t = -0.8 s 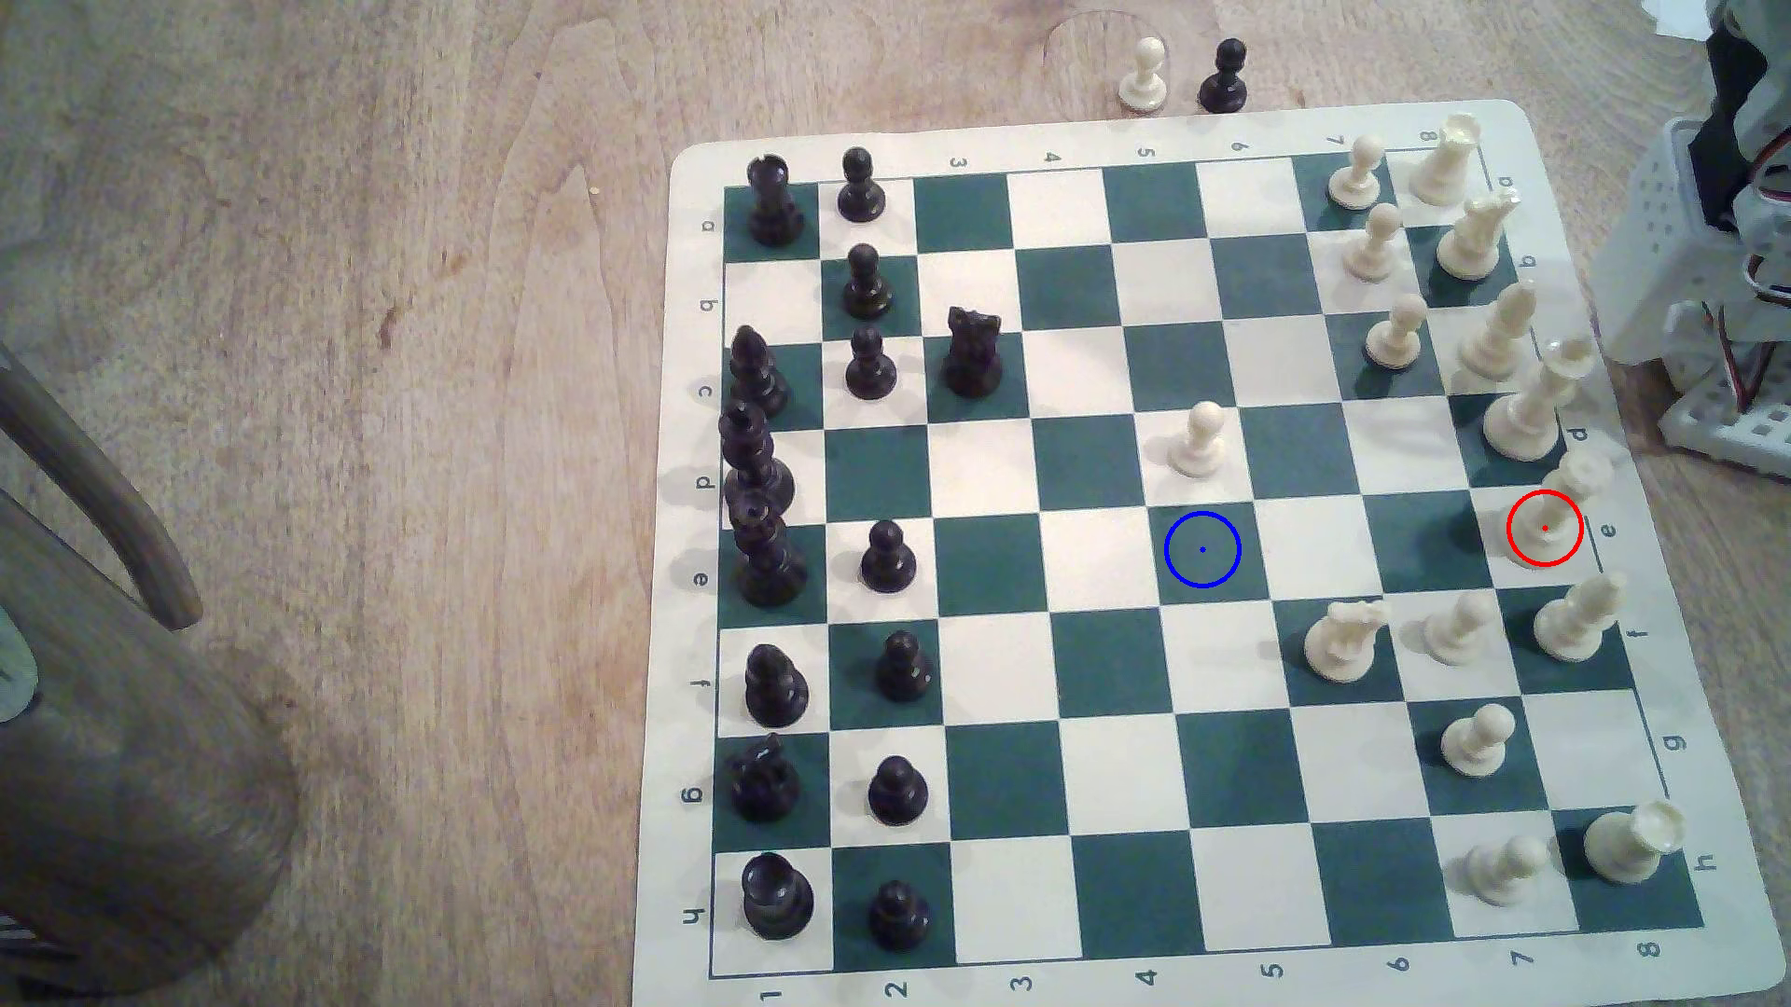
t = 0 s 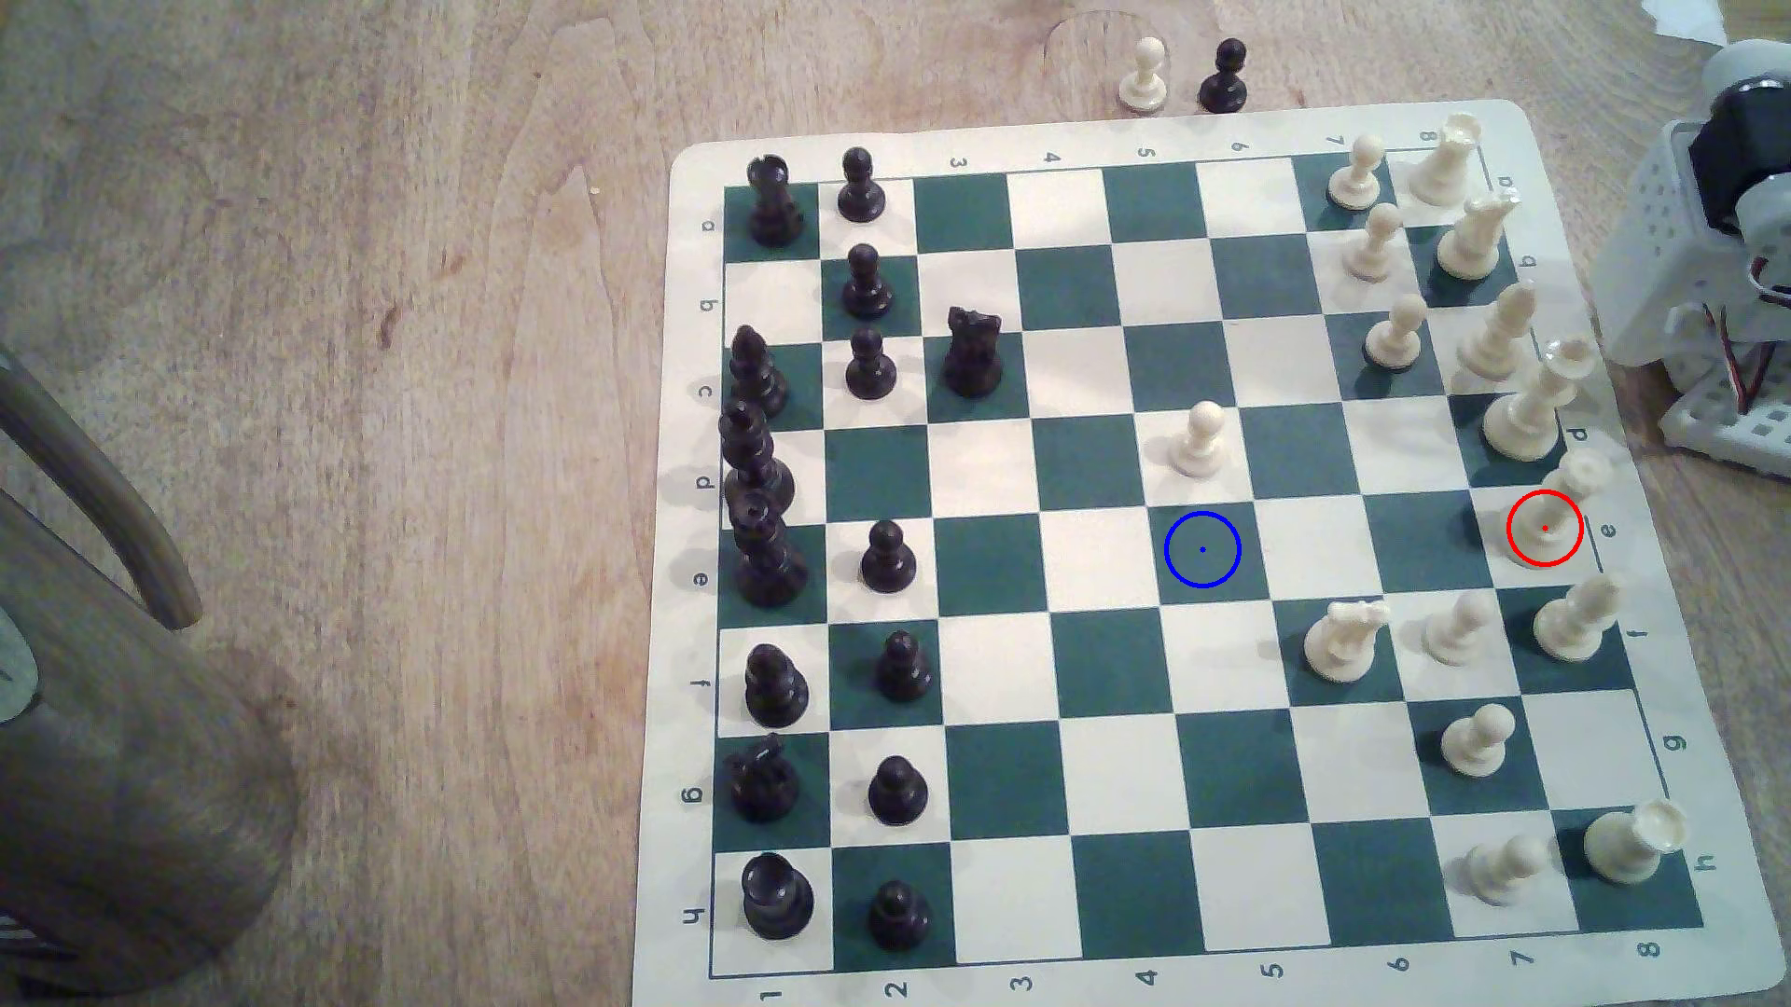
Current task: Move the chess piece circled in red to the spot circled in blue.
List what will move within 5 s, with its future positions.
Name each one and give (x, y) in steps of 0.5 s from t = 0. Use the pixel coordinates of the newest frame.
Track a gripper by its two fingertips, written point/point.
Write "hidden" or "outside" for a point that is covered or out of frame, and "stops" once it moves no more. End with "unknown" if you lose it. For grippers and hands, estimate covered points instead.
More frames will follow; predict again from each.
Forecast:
white chess queen: (1562, 506) (1562, 506) (1562, 506) (1562, 506) (1562, 506) (1562, 506) (1562, 506) (1562, 506) (1562, 506) (1541, 503) (1436, 484)
gripper: outside outside outside (1506, 206)/(1506, 205) (1551, 401)/(1536, 344) (1588, 460)/(1570, 409) (1574, 504)/(1553, 448) (1575, 523)/(1553, 468) (1570, 530)/(1554, 488) (1571, 529)/(1560, 501) (1566, 513)/(1553, 486)

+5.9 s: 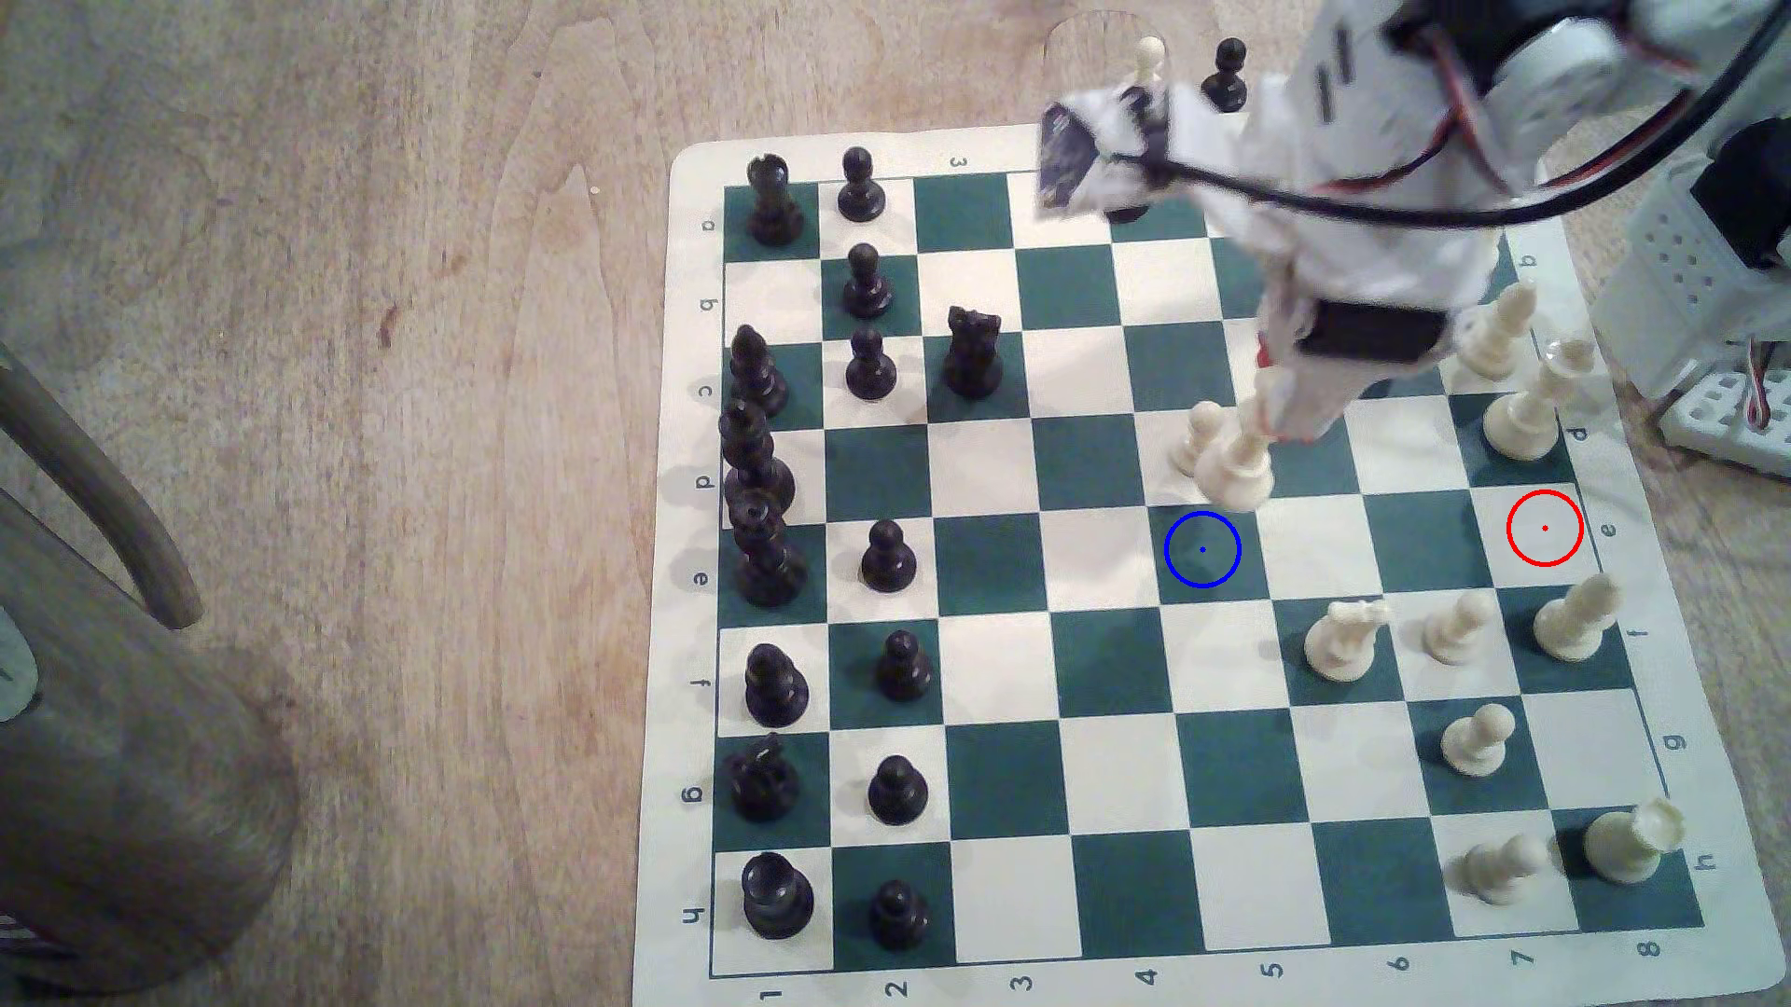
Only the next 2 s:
white chess queen: (1248, 450) (1234, 498) (1226, 526) stops
gripper: (1249, 439)/(1247, 413) (1222, 515)/(1220, 489) (1232, 524)/(1229, 498) (1223, 527)/(1221, 501) (1216, 523)/(1212, 472)

